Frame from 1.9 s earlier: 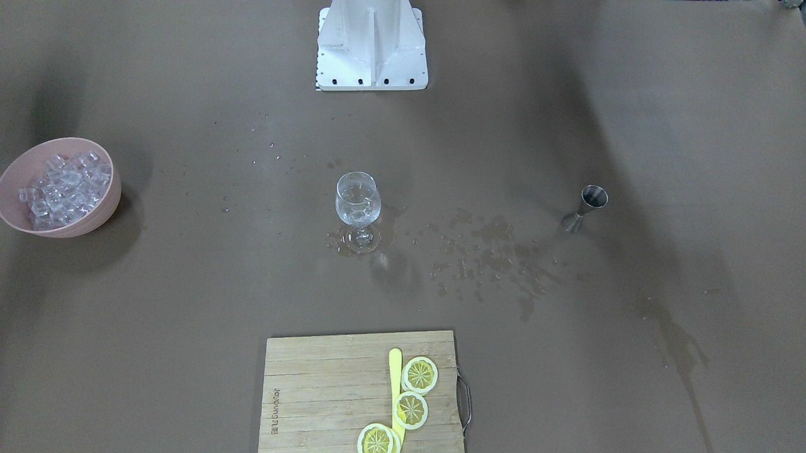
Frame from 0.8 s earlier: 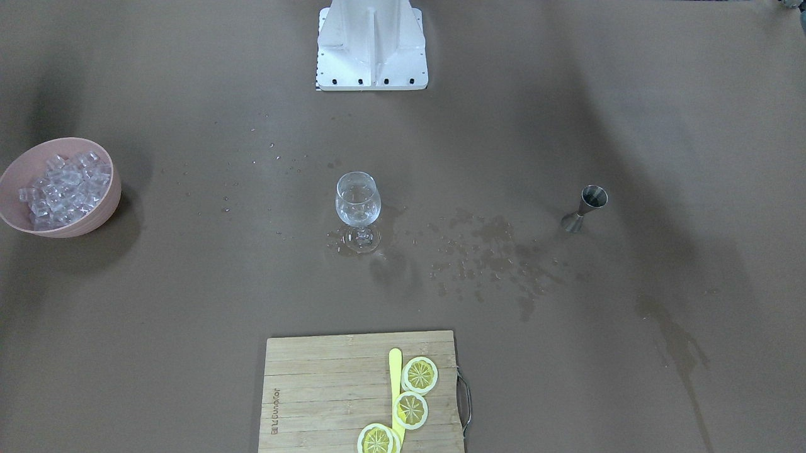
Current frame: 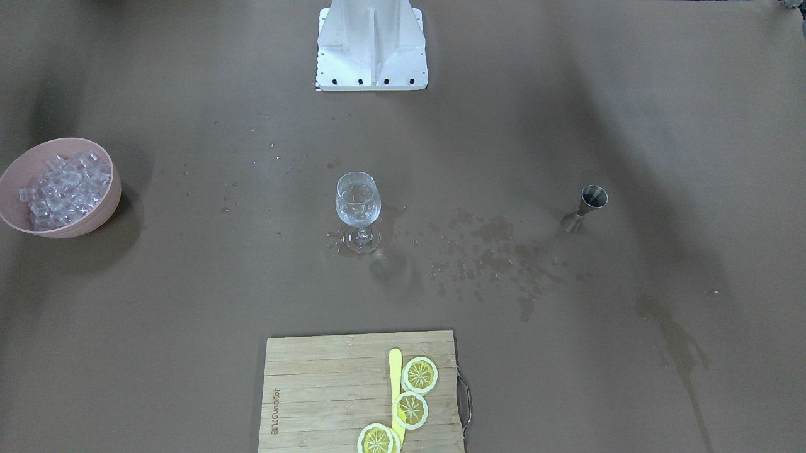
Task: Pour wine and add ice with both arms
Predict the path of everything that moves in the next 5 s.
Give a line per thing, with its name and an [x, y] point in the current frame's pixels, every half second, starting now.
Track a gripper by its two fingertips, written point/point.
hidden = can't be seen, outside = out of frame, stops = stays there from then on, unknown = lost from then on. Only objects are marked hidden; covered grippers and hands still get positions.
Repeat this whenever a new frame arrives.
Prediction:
robot's left gripper: outside [804, 173]/[765, 146] [743, 207]/[698, 176] [684, 200]/[647, 166] [640, 204]/[607, 171] [612, 210]/[578, 180] [605, 226]/[570, 198] [606, 237]/[569, 211] [598, 236]/[566, 212] [582, 228]/[571, 220] [566, 227]/[557, 219]

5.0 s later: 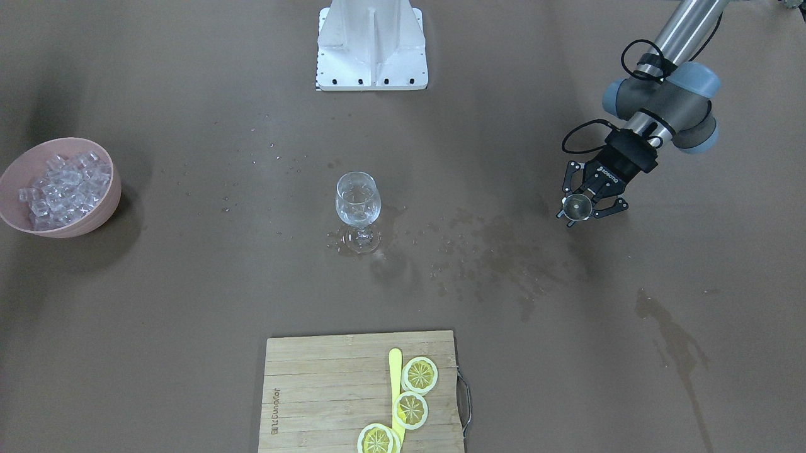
steel jigger: [576, 209] [556, 208] [523, 209] [486, 205] [446, 195] [421, 191] [408, 191] [397, 191] [399, 194] [401, 197] [402, 190]
robot's left gripper: [566, 227]/[557, 219] [545, 227]/[537, 219] [509, 232]/[501, 224] [477, 235]/[468, 227] [448, 226]/[439, 219] [402, 212]/[394, 206] [396, 212]/[390, 208] [393, 216]/[389, 214] [403, 227]/[400, 226] [401, 223]/[398, 222] [401, 215]/[399, 215]

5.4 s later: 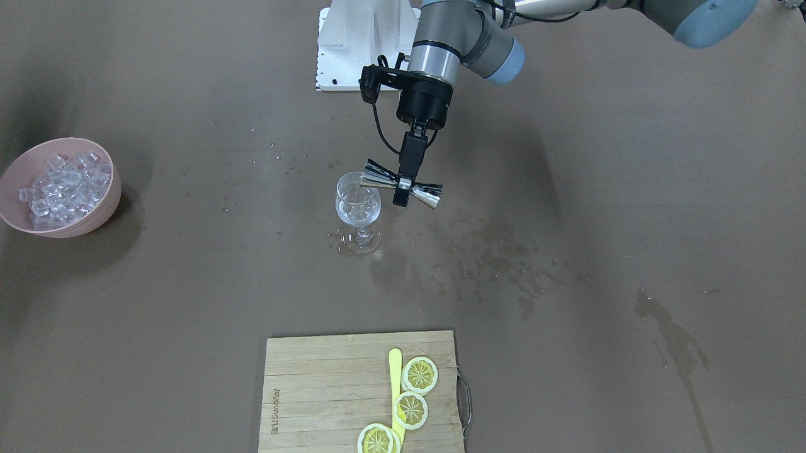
steel jigger: [402, 184] [398, 184] [426, 191] [457, 198] [526, 226] [597, 254] [645, 270] [661, 272] stops
robot's left gripper: [400, 207]/[400, 208] [399, 208]/[399, 208] [394, 201]/[395, 202] [458, 220]/[450, 221] [566, 261]/[552, 260] [628, 287]/[614, 287] [649, 292]/[638, 291] [659, 291]/[648, 291] [665, 292]/[655, 292] [672, 290]/[652, 290] [688, 280]/[643, 279]

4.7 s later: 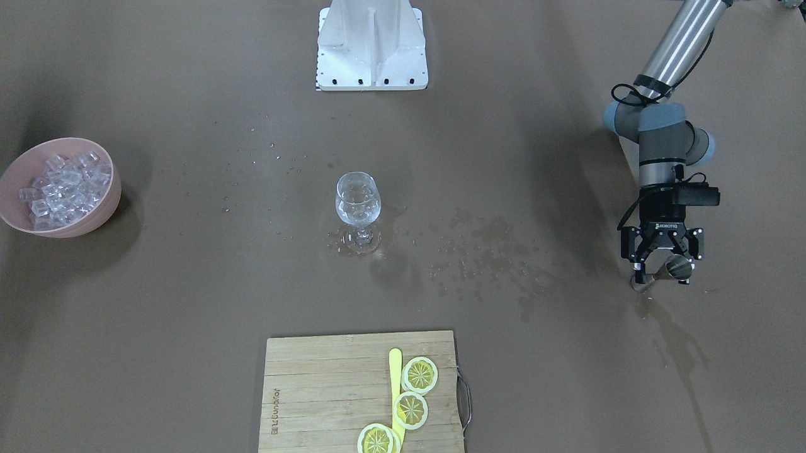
robot's left gripper: [680, 287]/[644, 286] [692, 274]/[647, 272] [677, 252]/[634, 243] [696, 230]/[655, 219] [747, 212]/[706, 199] [785, 213]/[745, 203] [784, 216]/[747, 211] [771, 215]/[738, 211] [776, 215]/[743, 212] stops
robot's right gripper: outside outside outside outside outside [35, 220]/outside [74, 173]/[22, 181] [89, 168]/[44, 174] [89, 176]/[56, 181] [85, 178]/[62, 181] [91, 171]/[78, 173]

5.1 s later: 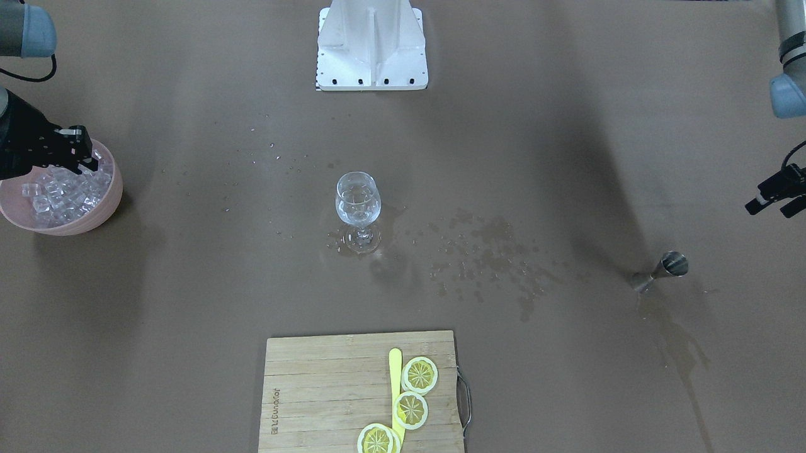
clear ice cube: [87, 170] [188, 174] [284, 171] [358, 172] [359, 194] [359, 205] stops
robot's left gripper: [782, 215]/[749, 211] [783, 214]/[751, 211] [783, 212]/[751, 210] [783, 212]/[751, 210] [783, 212]/[751, 210] [786, 214]/[753, 212] [792, 216]/[758, 215] outside/[782, 220] outside outside outside
robot's right gripper: [99, 169]/[86, 171] [193, 178]/[180, 180] [334, 172]/[320, 173] [375, 178]/[360, 178] [370, 184]/[355, 184] [368, 184]/[328, 184] [188, 221]/[134, 227] outside outside outside outside

